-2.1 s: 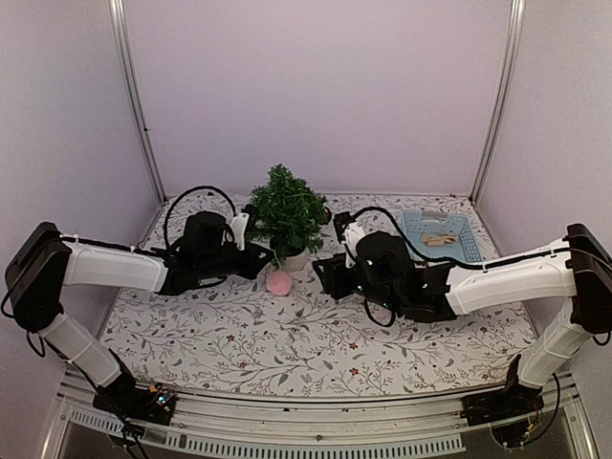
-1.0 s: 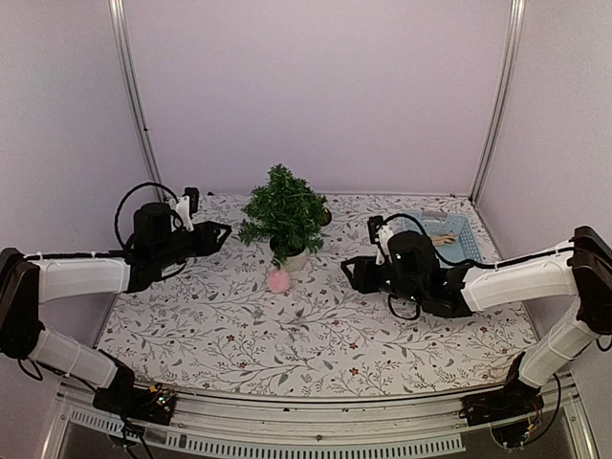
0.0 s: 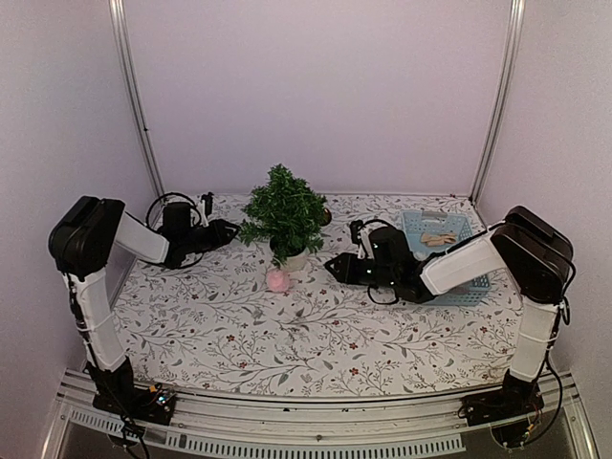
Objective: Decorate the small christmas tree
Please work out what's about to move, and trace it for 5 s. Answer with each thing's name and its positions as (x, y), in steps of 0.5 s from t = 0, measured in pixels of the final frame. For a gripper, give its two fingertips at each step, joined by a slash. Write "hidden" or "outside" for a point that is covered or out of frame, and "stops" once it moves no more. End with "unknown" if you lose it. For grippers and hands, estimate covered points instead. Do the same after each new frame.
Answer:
small potted christmas tree: (285, 218) (285, 218) (286, 218) (289, 217) (289, 217) (289, 217) (289, 217) (296, 219) stops
pink pom-pom ornament: (277, 281) (290, 282) (291, 281) (291, 281) (296, 283) (298, 283) (297, 283) (303, 284) (314, 284) stops
robot's left gripper: (232, 232)/(238, 229) (250, 234)/(254, 233) (260, 237)/(263, 236) (267, 245)/(269, 244) (271, 260)/(273, 260) (255, 242)/(257, 241) (266, 236)/(268, 235) (276, 248)/(277, 247) (280, 263)/(281, 263) (268, 251)/(269, 251) (274, 238)/(275, 237)
robot's right gripper: (327, 264)/(335, 266) (319, 264)/(325, 265) (314, 262)/(317, 263) (315, 260)/(317, 261) (315, 256)/(318, 257) (319, 252)/(321, 253) (320, 250)/(322, 251) (318, 253)/(320, 254) (321, 251)/(323, 251) (322, 251)/(324, 251) (322, 255)/(325, 256)

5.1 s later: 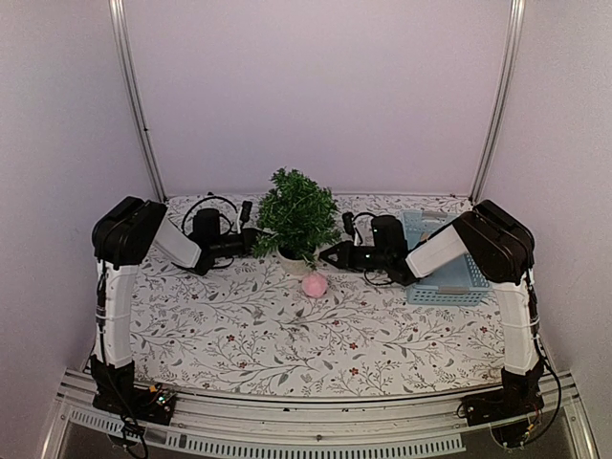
pink pom-pom ornament: (314, 285) (324, 283) (342, 273) (347, 271) stops
white cotton sprig: hidden (423, 266) (423, 266) (423, 266) (423, 266) (423, 266) (423, 266) (424, 255) (419, 241) (388, 218) (342, 231)
robot's left gripper: (275, 240)/(276, 239) (279, 255)/(280, 254) (283, 265)/(284, 265) (271, 271)/(272, 271) (247, 248)/(250, 247) (227, 228)/(235, 228) (229, 228)/(238, 229) (230, 227)/(238, 228) (229, 225)/(238, 226) (249, 218)/(259, 230) (276, 218)/(285, 241)
robot's right gripper: (322, 255)/(324, 255) (320, 249)/(322, 249) (319, 245)/(321, 245) (332, 240)/(335, 240) (366, 187)/(373, 188) (416, 219)/(424, 219) (420, 255)/(427, 255) (423, 263)/(425, 262) (428, 232)/(428, 232) (396, 213)/(396, 213) (340, 223)/(340, 223)

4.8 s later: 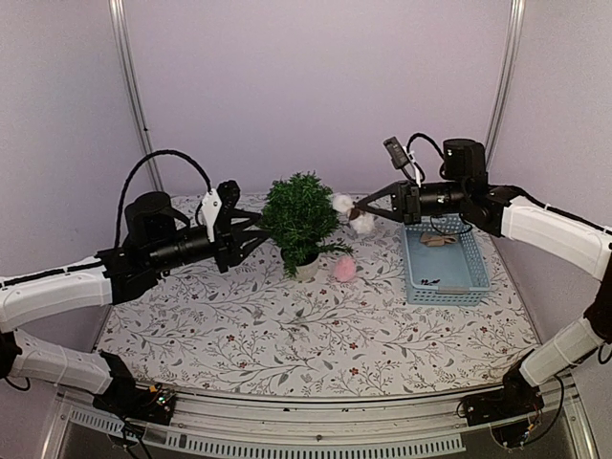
white cotton sprig: (354, 213) (323, 259) (325, 263) (312, 227) (316, 206) (315, 203) (317, 201) (312, 219) (307, 213) (311, 214) (313, 214)
robot's left gripper: (262, 218)/(270, 234) (299, 231)/(304, 264) (312, 259)/(312, 263) (299, 223)/(299, 223) (304, 205)/(304, 205) (308, 207)/(308, 208) (287, 189)/(302, 206) (254, 184)/(276, 199) stops
robot's right gripper: (360, 206)/(360, 206) (329, 248)/(329, 248) (328, 253)/(328, 252) (363, 211)/(360, 203) (337, 229)/(346, 197) (325, 214)/(330, 200) (327, 207)/(327, 207) (318, 222)/(318, 222) (314, 209)/(314, 209) (316, 214)/(318, 213) (316, 211)/(327, 206)

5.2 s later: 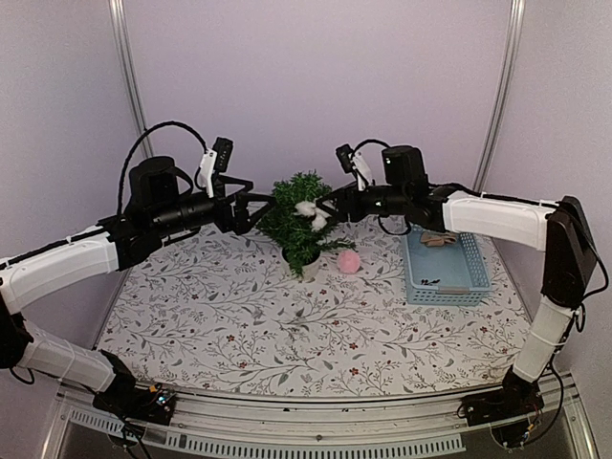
pink pom-pom ornament: (348, 261) (348, 261) (347, 261) (348, 265) (346, 261) (346, 262) (346, 262) (347, 262) (347, 264) (347, 260) (352, 249)
white cotton sprig: (314, 214) (315, 213) (317, 213) (318, 212) (318, 212) (318, 212) (318, 212) (318, 212) (318, 212) (318, 212) (333, 206)
beige fabric bow: (438, 239) (438, 239) (438, 239) (438, 239) (438, 239) (437, 240) (437, 230) (438, 213) stops
robot's left gripper: (252, 185)/(274, 200) (246, 182)/(270, 195) (241, 186)/(266, 195) (229, 191)/(257, 195) (222, 189)/(251, 192) (209, 201)/(238, 201) (214, 229)/(235, 225) (245, 250)/(255, 246) (269, 249)/(275, 247) (280, 253)/(283, 252) (286, 258)/(287, 258)
robot's right gripper: (318, 203)/(331, 197) (343, 197)/(358, 192) (436, 203)/(452, 205) (441, 232)/(455, 237) (439, 232)/(453, 240) (444, 235)/(444, 235) (444, 219)/(444, 219) (448, 204)/(448, 204) stops

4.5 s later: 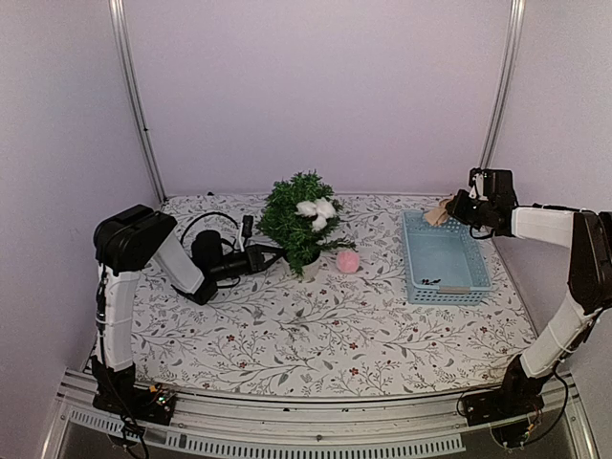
white cotton sprig: (318, 212) (332, 206) (338, 203) stops
beige fabric bow: (439, 212) (438, 212) (438, 210) (433, 208) (422, 205) (385, 224) (351, 256) (336, 280) (335, 283) (332, 277) (325, 293)
robot's left gripper: (280, 253)/(283, 252) (286, 258)/(287, 258) (295, 266)/(296, 266) (289, 279)/(291, 278) (257, 247)/(266, 250) (293, 214)/(300, 227) (328, 241)/(334, 259) (314, 246)/(320, 267) (313, 254)/(317, 272) (288, 279)/(293, 297) (294, 218)/(301, 233)
robot's right gripper: (448, 205)/(448, 205) (448, 205)/(448, 205) (448, 202)/(448, 202) (446, 197)/(446, 197) (438, 194)/(438, 194) (393, 216)/(393, 216) (343, 260)/(343, 260) (339, 268)/(339, 268) (329, 280)/(329, 280) (334, 264)/(334, 264) (325, 286)/(325, 286)

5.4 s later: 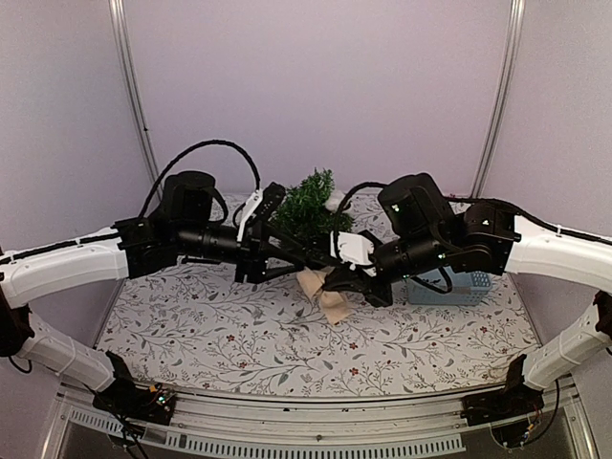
beige fabric bow: (323, 295) (324, 286) (322, 293) (322, 294) (320, 297) (315, 305) (315, 308) (307, 304) (286, 254) (295, 217) (307, 201)
robot's left gripper: (302, 250)/(304, 266) (303, 299)/(301, 314) (297, 266)/(300, 294) (306, 289)/(304, 306) (289, 283)/(289, 301) (296, 271)/(298, 289) (304, 281)/(305, 298) (306, 294)/(306, 295) (271, 241)/(271, 242) (277, 208)/(277, 208) (289, 190)/(289, 190)
robot's right gripper: (323, 287)/(323, 287) (324, 277)/(324, 277) (323, 285)/(323, 285) (322, 285)/(322, 285) (320, 288)/(320, 288) (316, 298)/(316, 298) (315, 300)/(315, 300) (314, 300)/(314, 300) (341, 259)/(350, 230) (336, 222)/(353, 205) (320, 212)/(335, 199)

